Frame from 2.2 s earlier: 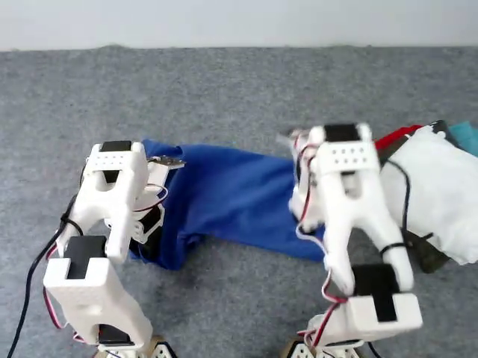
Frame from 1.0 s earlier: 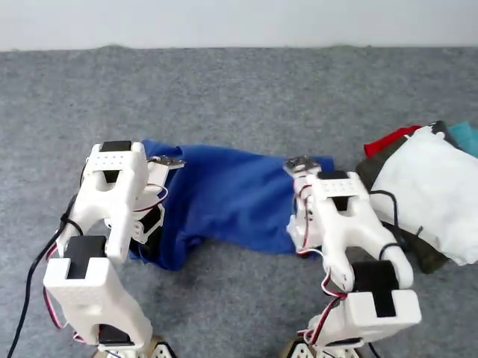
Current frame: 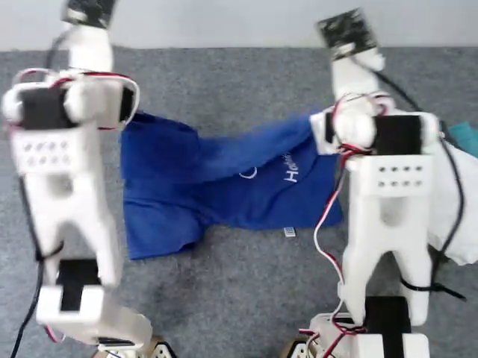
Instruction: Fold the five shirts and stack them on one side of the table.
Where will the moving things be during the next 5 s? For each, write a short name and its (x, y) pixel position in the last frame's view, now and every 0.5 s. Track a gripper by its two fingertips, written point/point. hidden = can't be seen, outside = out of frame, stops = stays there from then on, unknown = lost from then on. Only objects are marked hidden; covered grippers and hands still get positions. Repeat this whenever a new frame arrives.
blue t-shirt: (215, 181) (244, 179) (245, 184) (240, 190) (234, 196) (236, 187) (240, 174) (231, 183) (201, 227) (196, 204) (203, 164)
left gripper: (127, 131)/(123, 131) (105, 106)/(88, 98) (132, 121)/(116, 114) (170, 147)/(160, 142) (209, 172)/(204, 171) (205, 143)/(201, 142) (190, 100)/(186, 98) (103, 101)/(97, 98) (16, 143)/(15, 142) (40, 84)/(36, 83) (85, 23)/(79, 22)
right gripper: (320, 125)/(324, 124) (346, 108)/(352, 106) (351, 122)/(356, 120) (350, 143)/(355, 142) (350, 164)/(354, 164) (357, 153)/(362, 152) (367, 134)/(372, 132) (393, 142)/(409, 140) (406, 165)/(430, 165) (382, 139)/(397, 139) (353, 92)/(360, 91)

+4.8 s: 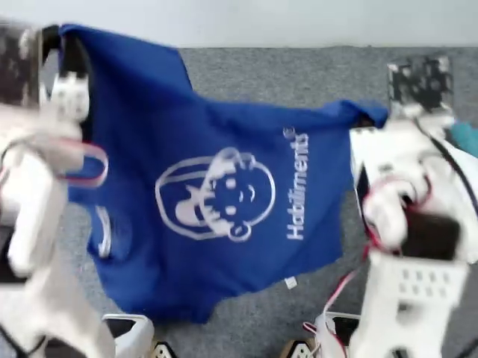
blue t-shirt: (197, 179) (213, 141) (208, 160) (210, 183) (213, 197) stops
left gripper: (70, 33)/(63, 31) (108, 9)/(104, 9) (122, 63)/(118, 63) (124, 114)/(120, 114) (128, 166)/(124, 166) (123, 210)/(119, 210) (119, 248)/(114, 247) (119, 260)/(108, 259) (122, 266)/(111, 265) stops
right gripper: (363, 116)/(370, 115) (338, 57)/(344, 56) (322, 92)/(326, 92) (323, 138)/(328, 138) (321, 190)/(325, 189) (317, 217)/(321, 217) (320, 219)/(331, 218) (332, 226)/(346, 224) (329, 251)/(344, 249) (328, 255)/(343, 253) (324, 266)/(339, 265)

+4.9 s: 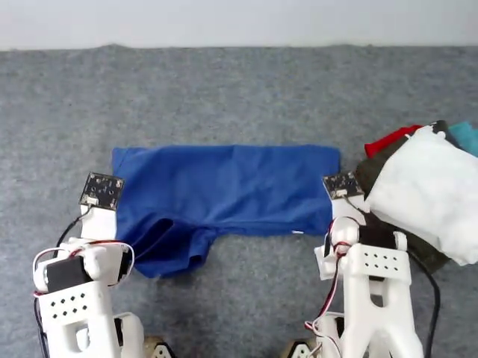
left gripper: (122, 266)/(111, 265) (122, 266)/(111, 265) (122, 266)/(111, 265) (122, 266)/(111, 265) (122, 266)/(111, 265) (122, 266)/(111, 265) (122, 266)/(111, 265) (122, 266)/(111, 265) (121, 263)/(110, 261) (118, 251)/(104, 249) (123, 254)/(104, 254)
right gripper: (324, 265)/(339, 263) (323, 273)/(337, 273) stops

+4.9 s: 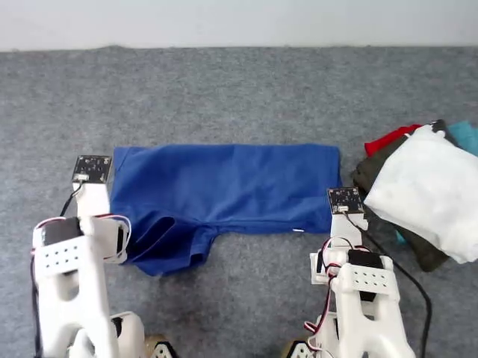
left gripper: (123, 254)/(103, 254) (124, 257)/(109, 257) (126, 261)/(115, 261) (129, 259)/(119, 259) (137, 250)/(120, 249) (143, 243)/(122, 241) (140, 248)/(126, 246) (137, 252)/(129, 251) (137, 245)/(133, 245) (140, 223)/(137, 223) (144, 201)/(140, 201)
right gripper: (322, 273)/(336, 273) (322, 273)/(336, 273) (322, 273)/(336, 273) (322, 273)/(336, 273) (321, 273)/(336, 273) (322, 273)/(336, 272) (326, 267)/(339, 265) (330, 262)/(342, 259) (332, 259)/(344, 255) stops

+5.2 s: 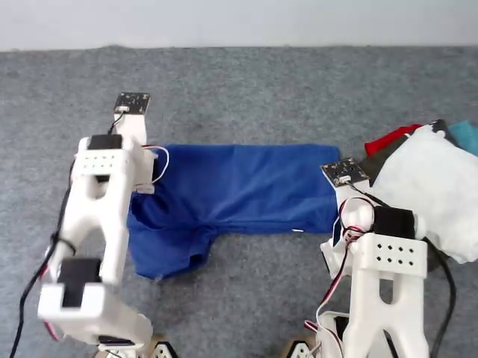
left gripper: (146, 192)/(142, 192) (148, 180)/(142, 180) (148, 171)/(140, 171) (138, 173)/(127, 175) (128, 175)/(114, 178) (120, 177)/(105, 182) (125, 179)/(110, 183) (126, 180)/(111, 183) (133, 178)/(118, 180) (141, 175)/(127, 177) (142, 174)/(131, 175)
right gripper: (332, 259)/(344, 255) (322, 260)/(333, 256) (311, 259)/(322, 255) (299, 246)/(310, 242) (287, 232)/(298, 229) (273, 221)/(284, 218) (255, 216)/(263, 213) (252, 239)/(260, 235) (248, 231)/(256, 227) (243, 214)/(250, 210) (240, 207)/(248, 203)

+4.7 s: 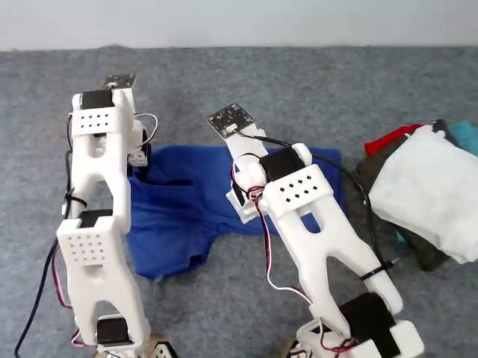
left gripper: (144, 174)/(130, 175) (141, 174)/(131, 175) (142, 177)/(130, 179) (145, 183)/(127, 185) (149, 188)/(125, 191) (150, 195)/(132, 196) (150, 202)/(142, 201) (145, 218)/(141, 218) (138, 245)/(133, 244) (135, 261)/(130, 261) (138, 253)/(127, 251)
right gripper: (240, 207)/(248, 203) (240, 207)/(248, 203) (241, 207)/(248, 203) (241, 208)/(248, 204) (241, 209)/(249, 205) (241, 209)/(249, 205) (241, 209)/(249, 205) (242, 209)/(249, 206) (242, 210)/(249, 207) (242, 211)/(250, 207) (266, 209)/(273, 206)

